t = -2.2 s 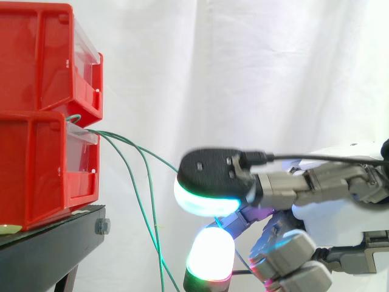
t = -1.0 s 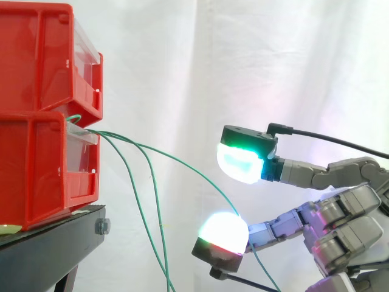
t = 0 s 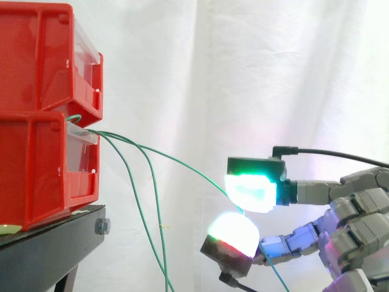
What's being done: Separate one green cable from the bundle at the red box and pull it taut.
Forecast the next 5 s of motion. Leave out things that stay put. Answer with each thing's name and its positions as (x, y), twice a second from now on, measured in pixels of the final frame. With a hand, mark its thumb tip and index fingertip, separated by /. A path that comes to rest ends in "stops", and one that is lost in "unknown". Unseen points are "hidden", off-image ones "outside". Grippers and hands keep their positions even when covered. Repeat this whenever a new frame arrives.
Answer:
green cable: (198, 173) (199, 191) (195, 205) (202, 217) (191, 211) (179, 205) (160, 203) (134, 194) (153, 192) (150, 192) (142, 192)
green cable with yellow tag: (156, 187) (153, 187) (151, 187) (150, 187) (150, 187) (149, 188) (143, 189) (135, 190) (148, 190) (149, 189) (145, 188)
five-fingered robot hand: (232, 195)/(236, 218) (237, 212)/(239, 230) (239, 193)/(243, 238) (242, 201)/(252, 244) (227, 213)/(233, 260) (207, 220)/(211, 272) (160, 200)/(163, 252) (125, 163)/(134, 212) (126, 108)/(138, 176) (148, 120)/(160, 192) (155, 137)/(164, 203)

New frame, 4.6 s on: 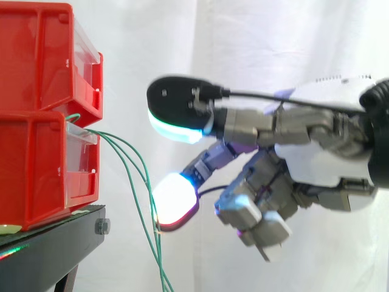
green cable: (150, 192) (139, 192) (142, 191) (144, 192) (147, 193) (145, 192) (131, 194) (131, 195) (139, 195) (143, 194) (143, 194)
green cable with yellow tag: (150, 189) (143, 187) (145, 188) (145, 188) (146, 189) (146, 189) (138, 189) (140, 189) (149, 191) stops
green cable: (137, 204) (136, 204) (136, 204) (137, 204) (137, 204) (136, 204) (117, 202) (120, 201) (138, 202) (144, 202) (144, 202)
five-fingered robot hand: (154, 123)/(165, 196) (155, 142)/(164, 206) (122, 151)/(136, 217) (132, 145)/(141, 222) (154, 143)/(159, 228) (168, 153)/(172, 241) (102, 196)/(127, 262) (103, 237)/(131, 277) (149, 276)/(168, 288) (169, 272)/(180, 288) (171, 238)/(176, 283)

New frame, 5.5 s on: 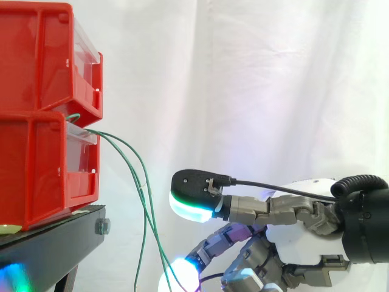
green cable: (143, 193) (142, 193) (142, 192) (142, 192) (142, 192) (141, 192) (141, 192) (140, 192) (137, 193) (134, 193) (138, 194)
green cable: (143, 202) (138, 203) (135, 203) stops
five-fingered robot hand: (174, 205)/(172, 277) (148, 145)/(148, 213) (141, 103)/(140, 174) (152, 121)/(149, 200) (158, 121)/(156, 207) (165, 126)/(164, 214) (171, 134)/(172, 223) (173, 145)/(174, 234) (152, 170)/(150, 255) (132, 195)/(126, 275) (147, 230)/(139, 288)

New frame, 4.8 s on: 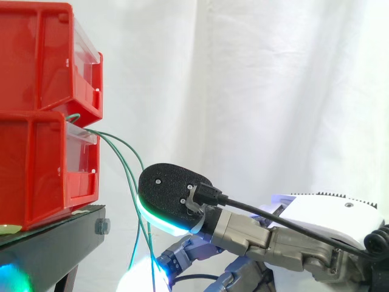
green cable: (136, 204) (134, 204) (137, 203) (136, 206) (128, 214) (95, 219) (84, 214) (92, 210) (94, 210) (69, 219) (70, 219)
five-fingered robot hand: (142, 210)/(134, 286) (153, 259)/(147, 290) (182, 280)/(179, 291) (188, 235)/(188, 262) (142, 130)/(134, 186) (99, 113)/(97, 172) (109, 137)/(105, 203) (154, 158)/(146, 239) (160, 165)/(155, 248) (126, 125)/(124, 214) (151, 113)/(153, 208)

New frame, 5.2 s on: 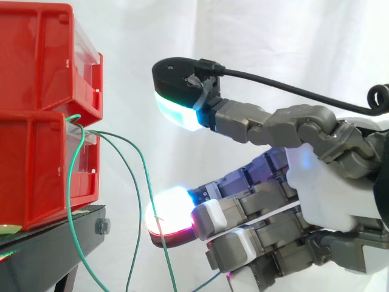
green cable: (137, 190) (117, 192) (90, 192) (85, 201) (116, 201) (130, 201) (137, 200) (151, 198) (162, 197) (167, 198) (168, 197)
green cable with yellow tag: (150, 191) (142, 191) (82, 192) (78, 198) (116, 196) (118, 195) (121, 195) (135, 195) (146, 194) (154, 192) (159, 193)
green cable: (70, 219) (109, 204) (57, 204) (52, 207) (107, 202) (114, 198) (117, 198) (133, 196) (145, 195) (152, 194) (149, 194)
five-fingered robot hand: (161, 109)/(164, 206) (112, 108)/(132, 200) (3, 100)/(49, 204) (3, 176)/(46, 255) (96, 155)/(98, 260) (133, 134)/(112, 251) (125, 119)/(111, 230) (130, 136)/(127, 224) (145, 143)/(140, 221) (161, 154)/(151, 220) (156, 187)/(161, 225)

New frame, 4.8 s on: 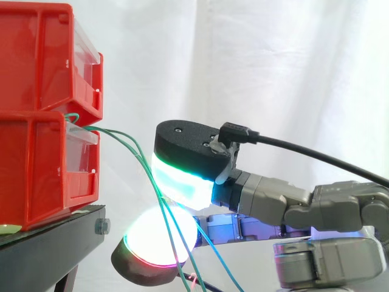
green cable: (169, 198) (166, 196) (167, 194) (180, 191) (178, 192) (173, 193) (168, 195) (163, 196) (156, 197) (162, 204) (175, 206)
green cable with yellow tag: (159, 192) (159, 194) (161, 194) (174, 189) (146, 190) (141, 190) (144, 191) (146, 191) (144, 191) (145, 191) (148, 191)
green cable: (157, 193) (136, 196) (121, 197) (131, 196) stops
five-fingered robot hand: (158, 177)/(159, 221) (154, 202)/(163, 231) (155, 213)/(168, 237) (181, 170)/(181, 229) (174, 199)/(188, 235) (185, 216)/(195, 252) (201, 226)/(204, 272) (218, 236)/(213, 291) (216, 273)/(217, 291) (212, 290)/(221, 291) (217, 281)/(229, 291)

